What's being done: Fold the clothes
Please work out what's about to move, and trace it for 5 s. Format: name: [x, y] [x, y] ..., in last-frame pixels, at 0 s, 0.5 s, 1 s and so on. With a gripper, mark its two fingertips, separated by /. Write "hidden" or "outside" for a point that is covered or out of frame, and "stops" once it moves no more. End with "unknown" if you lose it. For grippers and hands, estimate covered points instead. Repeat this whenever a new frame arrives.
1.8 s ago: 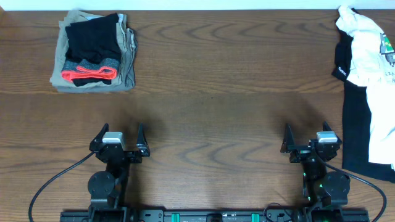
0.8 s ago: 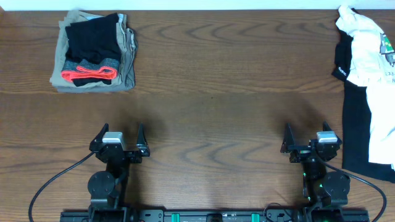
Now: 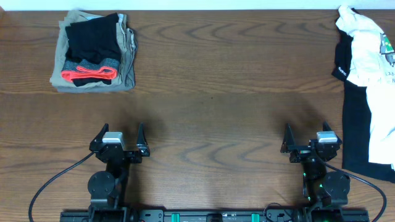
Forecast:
robot's left gripper: [110, 125]/[143, 125] [110, 125]/[143, 125] [110, 125]/[143, 125] [110, 125]/[143, 125] [110, 125]/[143, 125] [110, 124]/[143, 124] [104, 107]/[139, 108] [114, 82]/[146, 82] [127, 70]/[157, 67] [163, 66]/[190, 68] [190, 70]/[216, 79]
robot's right gripper: [287, 124]/[321, 122] [287, 124]/[321, 122] [287, 124]/[321, 122] [287, 124]/[321, 122] [287, 124]/[322, 122] [297, 118]/[333, 119] [302, 98]/[344, 95] [284, 48]/[320, 41] [266, 37]/[295, 32] [326, 24]/[355, 26] [353, 52]/[374, 57]

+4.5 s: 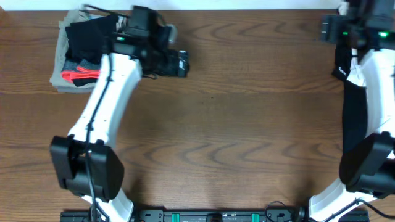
white T-shirt: [378, 83] [378, 83] [378, 83] [378, 83] [378, 82] [376, 80] [330, 83] [275, 96] [276, 97] [276, 101] [276, 102]
robot's left gripper: [163, 66]/[190, 68] [190, 70]/[216, 79] [195, 77]/[221, 87] [195, 77]/[221, 86] [195, 77]/[221, 86] [188, 73]/[214, 81] [142, 66]/[171, 68] [132, 80]/[161, 82] [169, 79]/[192, 90] [184, 72]/[205, 85] [186, 83]/[207, 96]
robot's right gripper: [326, 24]/[355, 26] [353, 52]/[374, 57] [364, 63]/[381, 69] [367, 71]/[369, 72] [370, 70]/[370, 70] [382, 29]/[382, 29] [293, 21]/[293, 21] [242, 33]/[242, 33] [243, 35]/[243, 35] [240, 42]/[247, 40] [240, 49]/[249, 47]

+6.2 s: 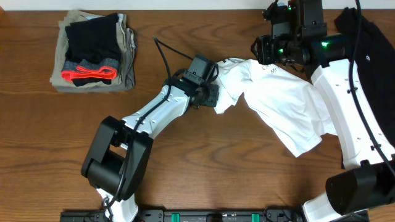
white T-shirt: [276, 102] [276, 102] [276, 102] [276, 102] [276, 102] [275, 102] [268, 102] [254, 103] [230, 94] [223, 93] [223, 93]
robot's left gripper: [207, 94]/[218, 95] [209, 95]/[223, 97] [218, 97]/[224, 98] [214, 94]/[223, 95] [216, 95]/[221, 95] [218, 95]/[218, 95] [187, 52]/[188, 52] [177, 45]/[178, 45] [146, 27]/[146, 27] [146, 29]/[147, 29] [146, 35]/[147, 35]
robot's right gripper: [252, 48]/[264, 46] [252, 48]/[264, 46] [252, 48]/[264, 46] [252, 48]/[264, 46] [252, 49]/[264, 46] [252, 50]/[264, 48] [257, 53]/[269, 51] [261, 82]/[274, 81] [262, 100]/[273, 100] [238, 136]/[247, 132] [236, 149]/[247, 144]

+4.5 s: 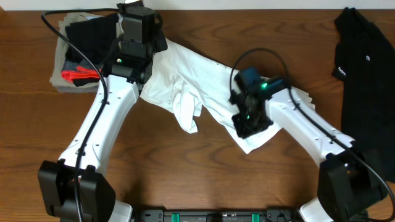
white T-shirt: [223, 93] [223, 93] [222, 92] [228, 90] [240, 89] [238, 108] [223, 144] [232, 121] [241, 99] [239, 96] [238, 97]
robot's left gripper: [146, 29]/[147, 29] [146, 35]/[147, 35] [146, 45]/[147, 45] [134, 45]/[135, 45] [113, 49]/[114, 48] [81, 79]/[82, 79] [59, 112]/[60, 112] [125, 51]/[126, 51] [164, 22]/[164, 22] [179, 14]/[179, 14] [182, 21]/[183, 21]
robot's right gripper: [238, 136]/[247, 132] [236, 149]/[247, 144] [249, 139]/[249, 139] [283, 76]/[283, 76] [362, 46]/[362, 46] outside outside [370, 60]/[370, 60] [334, 35]/[334, 35] [310, 30]/[310, 30] [304, 25]/[307, 25]

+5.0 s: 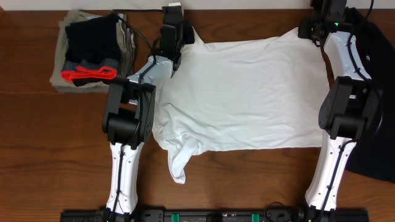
white T-shirt: [238, 97] [237, 96] [237, 96] [237, 96] [237, 96] [237, 96] [237, 96] [237, 96] [237, 96] [235, 95] [231, 92]
robot's left gripper: [182, 21]/[183, 21] [175, 10]/[190, 11] [163, 51]/[168, 52] [153, 66]/[154, 66] [152, 57]/[153, 57] [148, 56]/[150, 56] [145, 56]/[150, 56] [152, 60]/[153, 60] [161, 68]/[162, 68] [163, 73]/[163, 73] [154, 64]/[154, 64]
robot's right gripper: [304, 25]/[307, 25] [304, 20]/[320, 22] [299, 45]/[305, 46] [297, 49]/[300, 50] [293, 49]/[297, 50] [291, 50]/[298, 51] stops

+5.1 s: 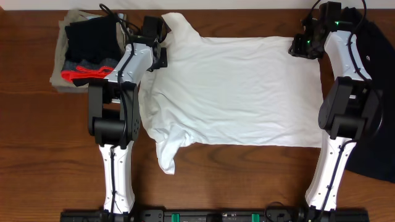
robot's left gripper: [152, 62]/[153, 62] [156, 62]/[162, 62] [169, 33]/[177, 33] [172, 42]/[185, 42] [174, 41]/[184, 40] [179, 40]/[180, 40] [178, 35]/[178, 35] [182, 22]/[183, 22] [186, 22]/[187, 22] stops
robot's right gripper: [290, 51]/[297, 53] [288, 51]/[299, 53] [288, 43]/[303, 45] [291, 40]/[308, 41] [292, 40]/[309, 41] [293, 40]/[309, 41] [293, 39]/[308, 40] [296, 30]/[310, 30] [293, 42]/[306, 44] [296, 41]/[307, 44] [297, 39]/[306, 41]

